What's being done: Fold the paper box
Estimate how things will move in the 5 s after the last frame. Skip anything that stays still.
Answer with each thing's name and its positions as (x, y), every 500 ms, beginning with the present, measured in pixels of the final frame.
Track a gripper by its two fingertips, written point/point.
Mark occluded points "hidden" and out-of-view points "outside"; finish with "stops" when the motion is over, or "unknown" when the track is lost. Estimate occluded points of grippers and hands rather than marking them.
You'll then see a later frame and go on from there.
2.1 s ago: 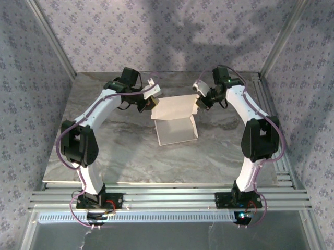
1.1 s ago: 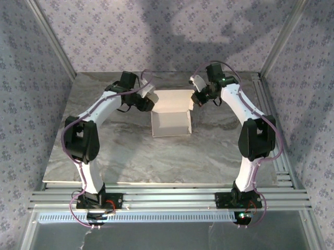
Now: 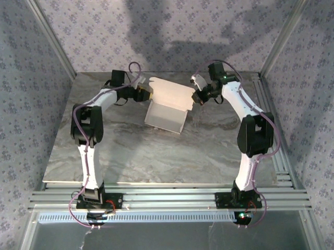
white paper box: (169, 105) (169, 103) (169, 106) (169, 108) (169, 107) (168, 110) (168, 115) (168, 120) (169, 123) (170, 126) (171, 128)
robot's left gripper: (148, 93)/(152, 95) (152, 89)/(153, 90) (154, 92)/(154, 92) (150, 99)/(150, 99) (151, 99)/(151, 99) (151, 102)/(151, 102) (150, 106)/(150, 106) (151, 110)/(151, 110) (152, 116)/(152, 116) (152, 120)/(154, 120) (152, 126)/(155, 125)
robot's right gripper: (193, 99)/(193, 99) (192, 97)/(192, 97) (191, 99)/(191, 99) (186, 99)/(186, 99) (186, 94)/(186, 94) (186, 99)/(186, 99) (186, 106)/(186, 106) (187, 112)/(187, 112) (188, 116)/(189, 116) (190, 122)/(190, 122) (191, 128)/(191, 128)

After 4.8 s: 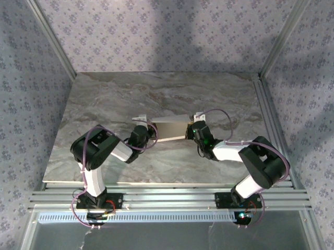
robot's left gripper: (152, 124)/(154, 124) (152, 128)/(157, 128) (153, 132)/(160, 132) (155, 131)/(167, 131) (155, 140)/(167, 142) (155, 145)/(167, 147) (149, 145)/(159, 145) (140, 133)/(147, 128) (154, 134)/(161, 130) stops

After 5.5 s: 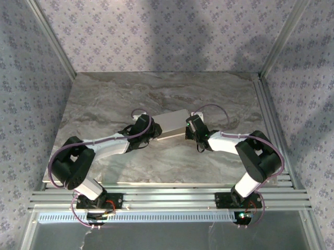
robot's left gripper: (155, 131)/(159, 129) (155, 129)/(159, 126) (155, 128)/(159, 126) (155, 128)/(159, 125) (149, 129)/(158, 124) (152, 122)/(159, 117) (155, 123)/(160, 120) (155, 124)/(161, 121) (155, 125)/(161, 121) (156, 126)/(162, 122) (156, 128)/(160, 125)
robot's right gripper: (191, 129)/(191, 129) (191, 130)/(191, 130) (188, 132)/(193, 131) (186, 132)/(197, 132) (198, 120)/(208, 122) (194, 114)/(202, 116) (192, 117)/(198, 118) (191, 117)/(197, 118) (190, 118)/(196, 119) (190, 122)/(195, 123) (189, 124)/(194, 125)

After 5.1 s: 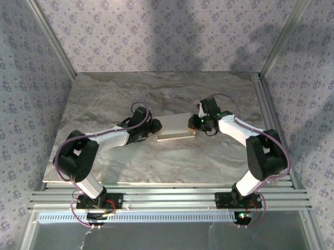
white paper box: (175, 127) (174, 127) (174, 128) (174, 129) (173, 130) (173, 131) (174, 132) (174, 132) (175, 133) (177, 135) (179, 137)
robot's left gripper: (156, 128)/(160, 126) (156, 130)/(159, 128) (155, 131)/(157, 130) (154, 132)/(156, 132) (152, 132)/(156, 132) (151, 133)/(154, 132) (152, 132)/(155, 132) (150, 134)/(154, 134) (150, 135)/(157, 135) (151, 137)/(156, 138) (153, 140)/(157, 140)
robot's right gripper: (189, 125)/(194, 126) (190, 128)/(193, 128) (190, 130)/(192, 130) (190, 131)/(190, 131) (191, 132)/(191, 132) (190, 132)/(191, 132) (192, 133)/(195, 133) (192, 135)/(196, 135) (194, 136)/(201, 136) (194, 141)/(200, 141) (194, 144)/(199, 145)

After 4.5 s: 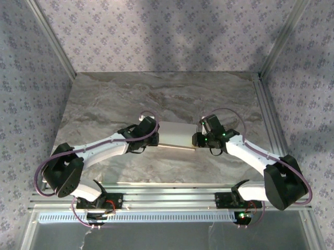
robot's left gripper: (151, 137)/(156, 138) (153, 140)/(157, 141) (153, 142)/(158, 143) (153, 144)/(158, 144) (153, 145)/(159, 145) (151, 145)/(159, 145) (155, 144)/(161, 145) (156, 146)/(163, 147) (156, 149)/(163, 149) (152, 145)/(161, 146) (155, 149)/(163, 149)
robot's right gripper: (194, 141)/(200, 141) (194, 144)/(199, 145) (195, 147)/(200, 148) stops

